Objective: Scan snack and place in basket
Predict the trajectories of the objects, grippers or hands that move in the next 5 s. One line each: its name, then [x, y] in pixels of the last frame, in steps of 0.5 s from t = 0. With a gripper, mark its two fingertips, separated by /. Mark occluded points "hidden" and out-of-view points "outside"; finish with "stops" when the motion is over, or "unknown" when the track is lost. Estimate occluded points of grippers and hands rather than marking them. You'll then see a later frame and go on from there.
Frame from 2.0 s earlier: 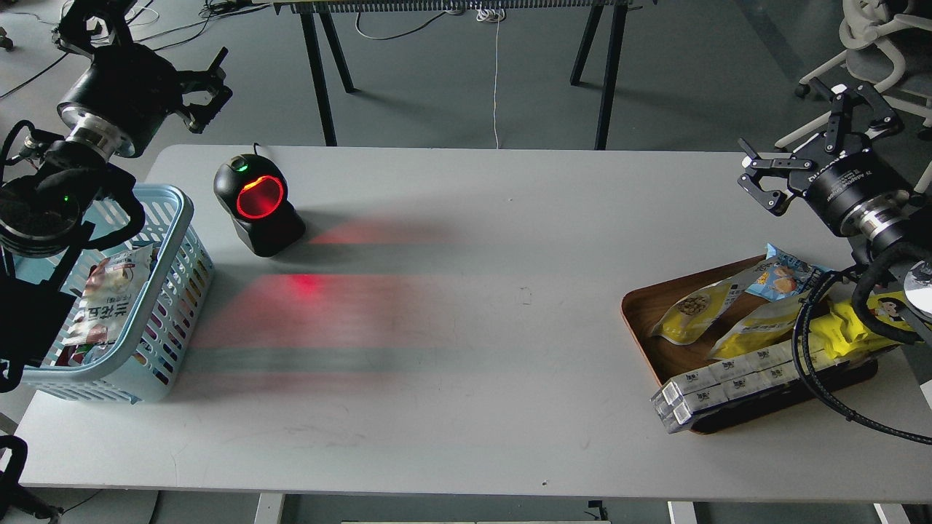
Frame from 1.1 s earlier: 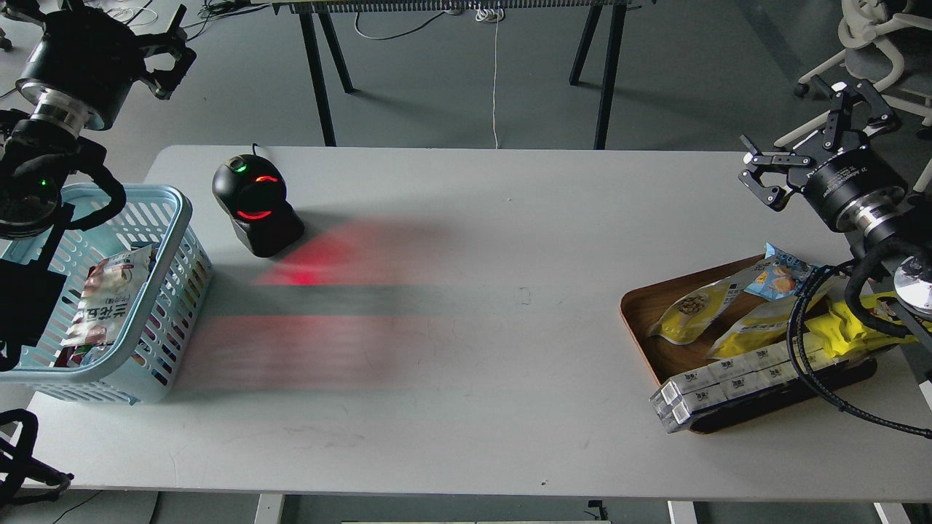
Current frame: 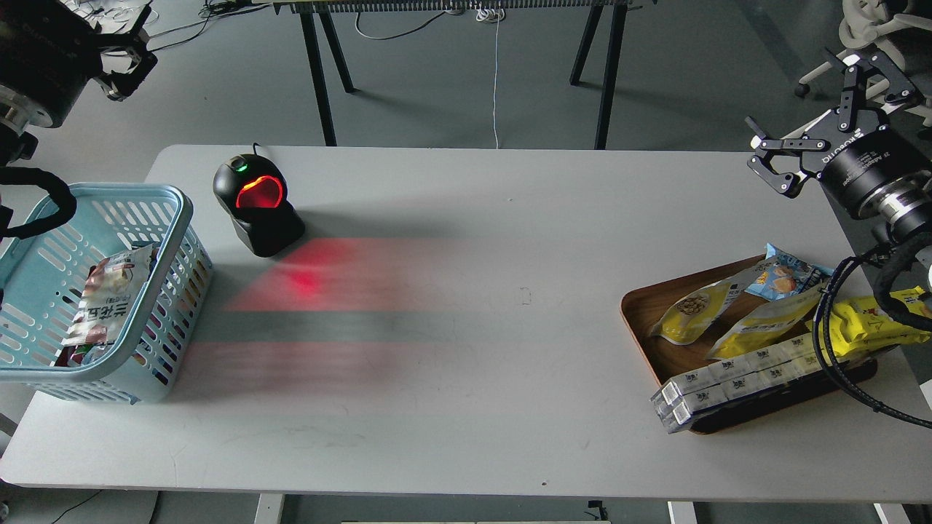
robot's left gripper: outside/[155, 17] outside/[171, 23] outside/[187, 28] outside/[198, 30] outside/[205, 32] outside/[205, 32] outside/[200, 29] outside/[198, 26] outside/[196, 30] outside/[205, 34] outside/[207, 35]
robot's right gripper: [819, 59]/[749, 119] [882, 29]/[822, 115] outside/[860, 55] outside/[907, 73] outside outside outside [692, 46]/[741, 111] [722, 152]/[759, 218] [725, 207]/[760, 276] [710, 246]/[736, 300]

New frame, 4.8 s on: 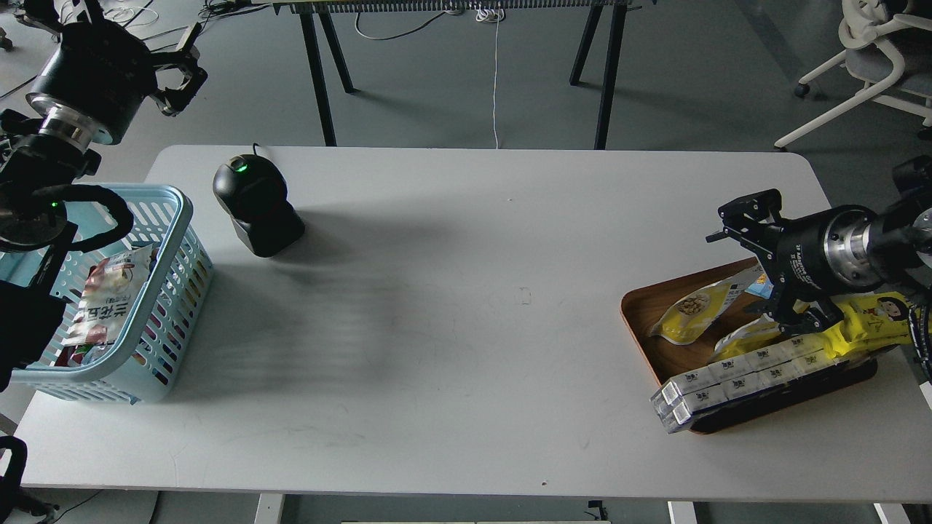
yellow and white snack pouch: [705, 306] [705, 306] [704, 307] [707, 309] [701, 283] [655, 231] [526, 236] [429, 254] [424, 250] [449, 239] [457, 238]
robot's left gripper: outside/[206, 35] outside/[207, 37] outside/[206, 36] outside/[204, 35] outside/[204, 36] outside/[209, 39] outside/[220, 41] outside/[219, 41] outside/[225, 42] outside/[225, 42] outside/[232, 44]
robot's right gripper: [716, 236]/[748, 299] [714, 241]/[735, 286] [706, 254]/[712, 268] [720, 289]/[720, 289] [723, 259]/[723, 259] [670, 193]/[670, 193] [540, 178]/[540, 178] [430, 213]/[430, 213] [435, 204]/[435, 204] [465, 214]/[465, 214] [466, 213]/[469, 226]

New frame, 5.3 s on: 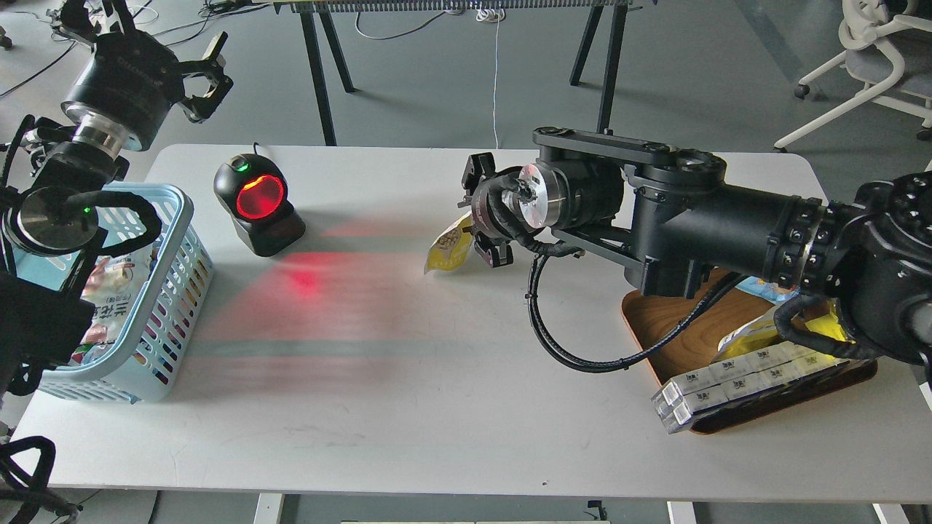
robot's left gripper: outside/[233, 44] outside/[232, 43] outside/[232, 43] outside/[229, 35] outside/[182, 5] outside outside [334, 45]/[268, 20] [443, 190]/[401, 134] [462, 213]/[423, 166] [454, 206]/[434, 184]
robot's right gripper: [466, 201]/[472, 231] [467, 190]/[474, 228] [471, 171]/[482, 222] [472, 117]/[478, 185] outside/[596, 75] outside/[727, 68] [821, 50]/[770, 115] [800, 61]/[753, 125] [778, 61]/[735, 126] [773, 63]/[731, 127] [767, 63]/[725, 128]

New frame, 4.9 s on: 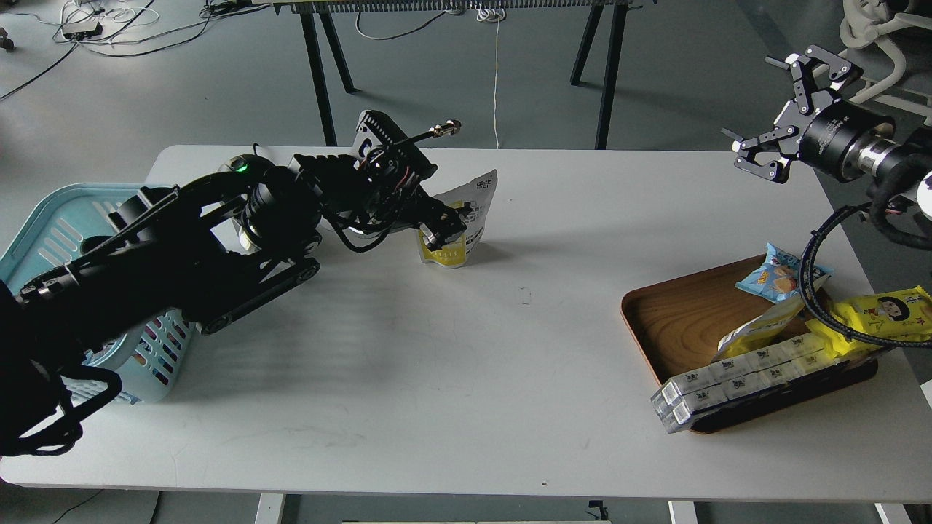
yellow and white snack pouch: [453, 221] [453, 220] [451, 198] [421, 188] [368, 203] [333, 210] [328, 214] [333, 183] [339, 152] [321, 186] [296, 156]
robot's left gripper: [456, 206]/[432, 179] [437, 201]/[437, 200] [439, 190]/[439, 190] [393, 153]/[393, 152] [332, 180]/[332, 179] [303, 192]/[303, 191] [297, 196]/[296, 196] [295, 165]/[294, 165] [302, 135]/[302, 135] [290, 171]/[290, 171] [262, 147]/[262, 147]

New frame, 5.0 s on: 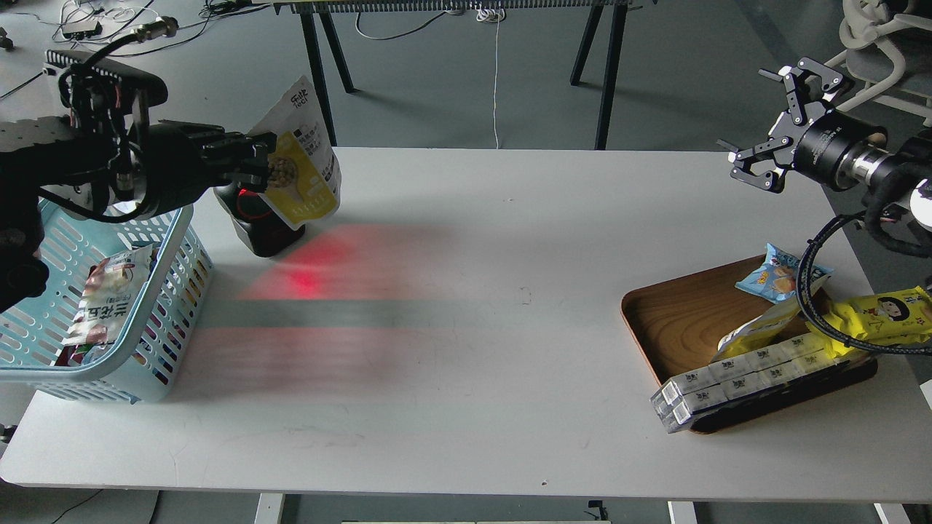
yellow and white snack pouch: [296, 156] [213, 76] [98, 129] [62, 191] [40, 252] [57, 292] [57, 299] stops
robot's left gripper: [261, 144]/[260, 144] [155, 56]/[154, 56] [47, 109]/[47, 109] outside outside [13, 294]/outside [30, 288]/outside outside outside outside/[248, 27] [209, 36]/[261, 98]
robot's right gripper: [760, 76]/[721, 139] [760, 74]/[720, 138] [760, 71]/[720, 135] [757, 77]/[719, 141] [757, 79]/[719, 142] [753, 80]/[715, 143] [747, 83]/[710, 145] [745, 76]/[707, 140] [745, 63]/[706, 128] [796, 29]/[736, 98] [854, 65]/[787, 128]

